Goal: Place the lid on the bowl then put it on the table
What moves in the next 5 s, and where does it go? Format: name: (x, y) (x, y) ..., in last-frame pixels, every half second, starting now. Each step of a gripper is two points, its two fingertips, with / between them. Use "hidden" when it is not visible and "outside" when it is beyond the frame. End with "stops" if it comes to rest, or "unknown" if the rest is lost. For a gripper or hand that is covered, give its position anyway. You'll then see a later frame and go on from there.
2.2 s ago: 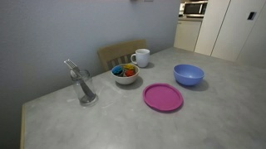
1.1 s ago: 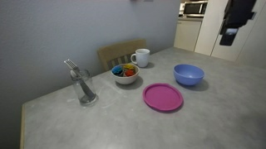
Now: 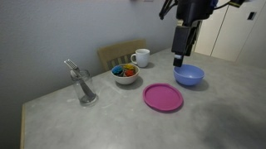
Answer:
pink plastic lid: (163, 97) (163, 97) (163, 97) (163, 97) (163, 97) (163, 97) (163, 98) (164, 99) (165, 99) (171, 100) (175, 92)
gripper: (185, 55)/(177, 65) (165, 68)/(154, 78) (160, 91)/(148, 101) (159, 93)/(147, 104) (154, 100)/(147, 112) (155, 104)/(148, 116) (161, 103)/(151, 115) (157, 107)/(152, 113) (154, 109)/(152, 110) (159, 107)/(157, 109) (165, 98)/(164, 100)

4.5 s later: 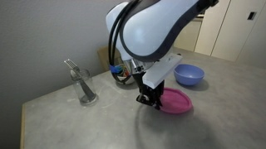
pink plastic lid: (172, 101) (176, 91) (180, 82) (184, 73) (193, 70) (200, 68) (194, 68) (190, 69) stops
gripper: (159, 107)/(158, 108) (166, 97)/(164, 99) (170, 85)/(168, 87) (168, 77)/(167, 79) (181, 73)/(179, 74) (189, 70)/(187, 71) (181, 70)/(180, 72) (179, 72)/(177, 73) (180, 73)/(179, 74) (182, 73)/(178, 76) (188, 74)/(176, 82)

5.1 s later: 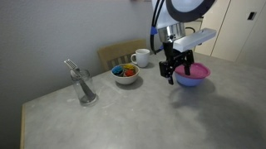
pink plastic lid: (192, 70) (192, 70) (192, 70) (192, 70) (192, 70) (192, 70) (192, 70) (192, 70) (195, 70) (200, 70) (201, 70)
gripper: (187, 75)/(172, 83) (185, 78)/(167, 85) (193, 75)/(176, 81) (206, 72)/(190, 78) (202, 73)/(186, 81) (195, 64)/(179, 72) (197, 66)/(182, 74) (192, 69)/(178, 76) (187, 71)/(182, 73) (184, 72)/(184, 72) (187, 70)/(181, 73)

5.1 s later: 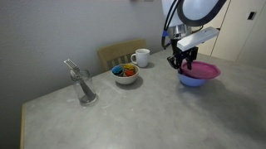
pink plastic lid: (201, 70) (201, 70) (201, 70) (201, 70) (202, 70) (203, 70) (202, 70) (197, 69) (186, 72) (175, 81) (170, 87)
gripper: (189, 69)/(181, 73) (197, 67)/(181, 74) (195, 69)/(184, 75) (194, 71)/(186, 75) (193, 72)/(187, 75) (190, 72)/(188, 73) (188, 71)/(186, 72) (186, 66)/(184, 67) (178, 58)/(176, 60) (162, 58)/(160, 60) (155, 63)/(153, 65)

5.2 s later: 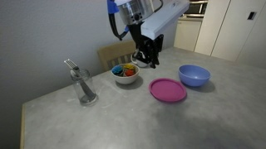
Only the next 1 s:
gripper: (156, 64)/(153, 67) (167, 59)/(155, 69) (176, 53)/(158, 65)

